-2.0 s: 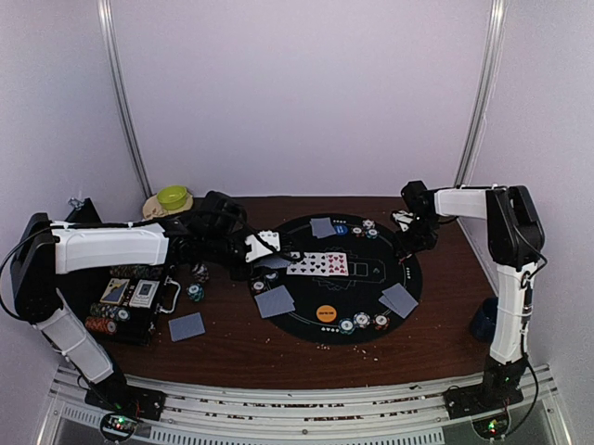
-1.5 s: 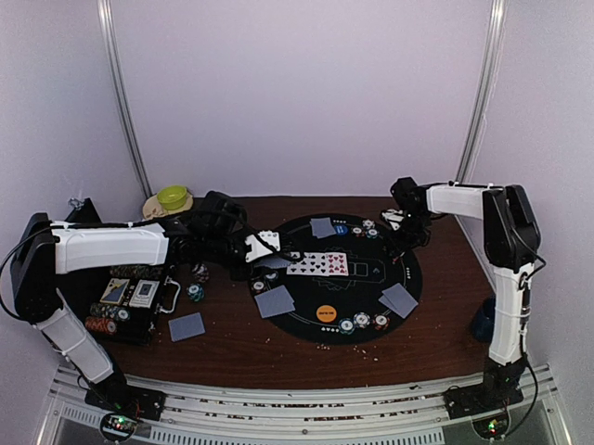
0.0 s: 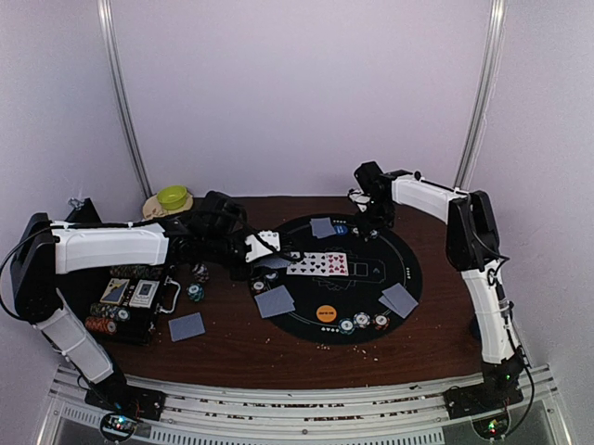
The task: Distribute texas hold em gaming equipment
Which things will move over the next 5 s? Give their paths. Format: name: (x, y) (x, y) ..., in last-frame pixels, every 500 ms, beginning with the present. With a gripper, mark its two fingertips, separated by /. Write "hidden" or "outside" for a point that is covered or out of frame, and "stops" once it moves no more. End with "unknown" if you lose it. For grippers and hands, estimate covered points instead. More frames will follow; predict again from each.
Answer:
black and red triangular marker: (367, 233) (382, 231) (362, 236) (350, 240) (345, 243) (342, 242) (341, 242) (343, 241) (342, 239) (341, 238) (341, 235)
right gripper: (362, 233)/(369, 231) (377, 232)/(385, 229) (358, 235)/(365, 235) (346, 239)/(354, 241) (341, 242)/(349, 244) (339, 241)/(347, 244) (338, 242)/(347, 247) (340, 244)/(355, 253) (339, 244)/(355, 254) stops

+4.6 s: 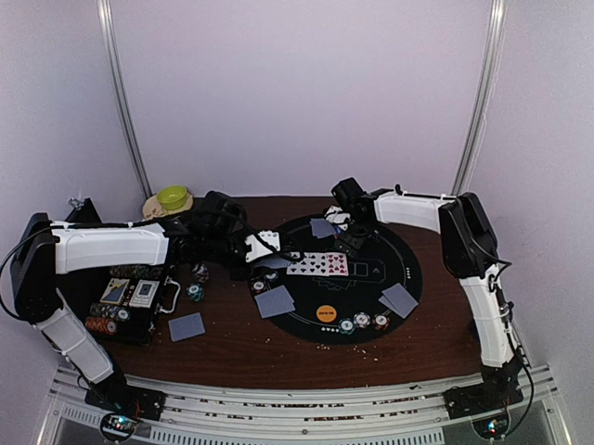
deck of blue-backed cards: (273, 261) (273, 261) (273, 261) (273, 261) (273, 261) (273, 261) (275, 266) (277, 271) (278, 275) stops
blue-backed playing card: (274, 260) (274, 260) (274, 260) (274, 260) (274, 260) (274, 260) (276, 265) (279, 270) (281, 274) stops
left gripper: (277, 257)/(273, 266) (277, 257)/(273, 266) (277, 257)/(273, 266) (277, 257)/(273, 266) (277, 257)/(273, 266) (277, 257)/(273, 266) (278, 260)/(274, 272) (280, 264)/(276, 279) (281, 268)/(276, 285) stops
right gripper: (337, 244)/(353, 254) (335, 240)/(351, 251) (335, 231)/(351, 242) (340, 213)/(357, 224) (332, 202)/(351, 211) (298, 236)/(309, 246) (292, 244)/(302, 254) (287, 251)/(297, 260) (283, 257)/(292, 267) (281, 261)/(289, 272) (285, 262)/(293, 272)

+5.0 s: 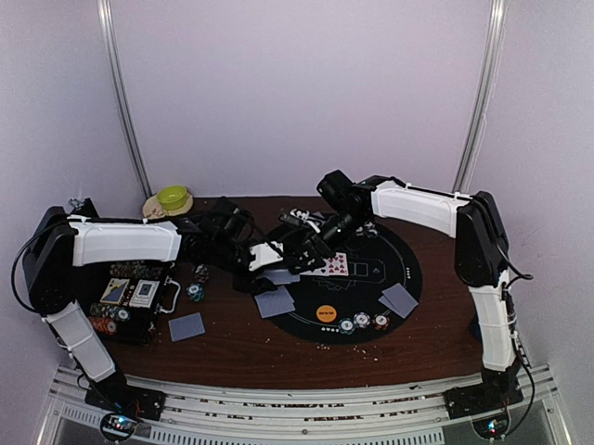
blue-backed playing card: (283, 274) (283, 274) (283, 274) (284, 274) (288, 271) (306, 264) (336, 263) (366, 270) (369, 274) (363, 269) (356, 271)
right gripper: (285, 261)/(292, 272) (290, 264)/(295, 274) (293, 270)/(297, 275) (294, 266)/(297, 271) (300, 262)/(302, 265) (319, 257)/(321, 262) (347, 257)/(350, 261) (375, 261)/(378, 264) (377, 264)/(381, 267) (370, 259)/(374, 261) (364, 259)/(368, 261)

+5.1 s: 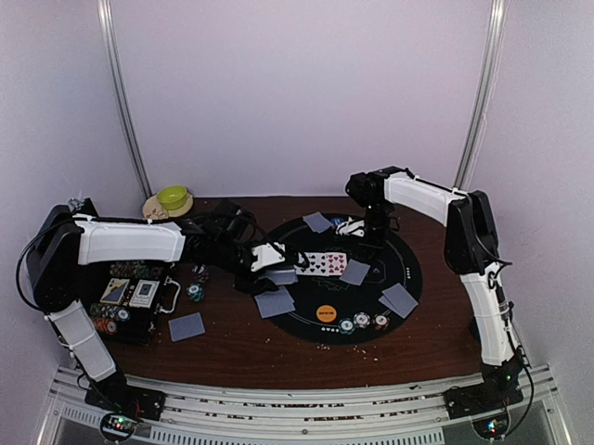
right gripper: (363, 260)/(368, 261) (356, 269)/(363, 274) (349, 276)/(358, 281) (349, 280)/(362, 285) (348, 280)/(365, 285) (348, 271)/(367, 277) (347, 257)/(367, 265) (338, 246)/(359, 254) (306, 245)/(323, 253) (286, 259)/(295, 268) (280, 263)/(288, 271)

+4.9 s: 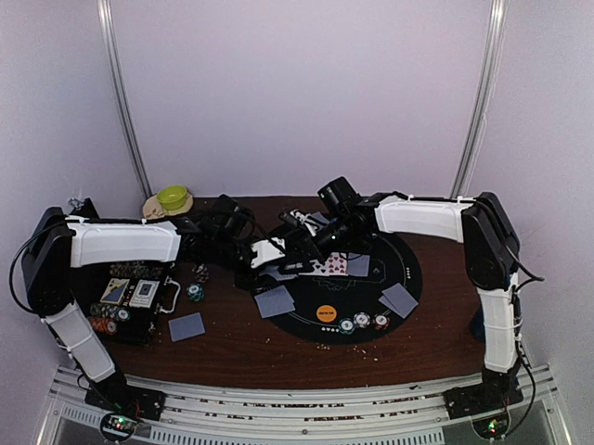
blue-backed playing card: (281, 270) (282, 270) (283, 271) (284, 270) (284, 270) (285, 270) (285, 270) (286, 270) (286, 269) (286, 268) (294, 264)
right gripper: (279, 264)/(288, 272) (281, 260)/(288, 269) (282, 258)/(290, 268) (285, 259)/(293, 270) (288, 258)/(297, 270) (288, 258)/(298, 270) (290, 259)/(298, 274) (297, 268)/(301, 280) (298, 273)/(300, 281) (295, 272)/(297, 277) (305, 269)/(308, 273)

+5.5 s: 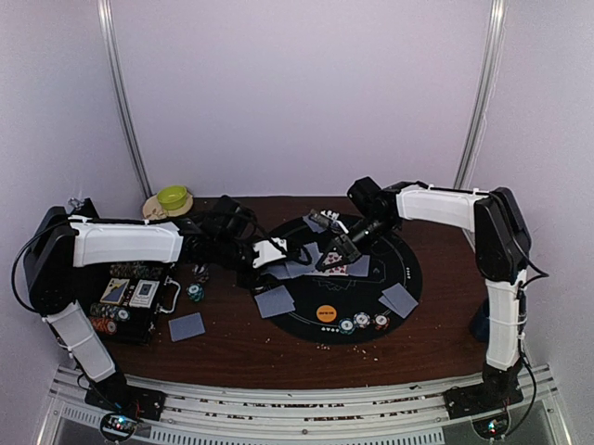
deck of blue-backed cards: (281, 270) (281, 270) (281, 270) (281, 270) (282, 272) (282, 273) (282, 273) (282, 273) (282, 273) (281, 259) (280, 248)
blue-backed playing card: (303, 261) (337, 267) (364, 271) (379, 270) (384, 269) (381, 266) stops
left gripper: (284, 262)/(278, 281) (285, 263)/(279, 281) (285, 264)/(279, 282) (285, 264)/(279, 283) (285, 265)/(280, 284) (286, 266)/(280, 285) (286, 266)/(280, 285) (286, 266)/(280, 285) (286, 266)/(280, 285) (285, 252)/(280, 271) (285, 239)/(279, 259)
right gripper: (316, 266)/(319, 270) (351, 267)/(354, 270) (378, 267)/(382, 269) (393, 264)/(397, 266) (397, 260)/(401, 262) (392, 256)/(396, 258) (388, 253)/(393, 255) (385, 252)/(394, 254) (381, 246)/(395, 249) (399, 233)/(412, 241) (415, 223)/(428, 235)

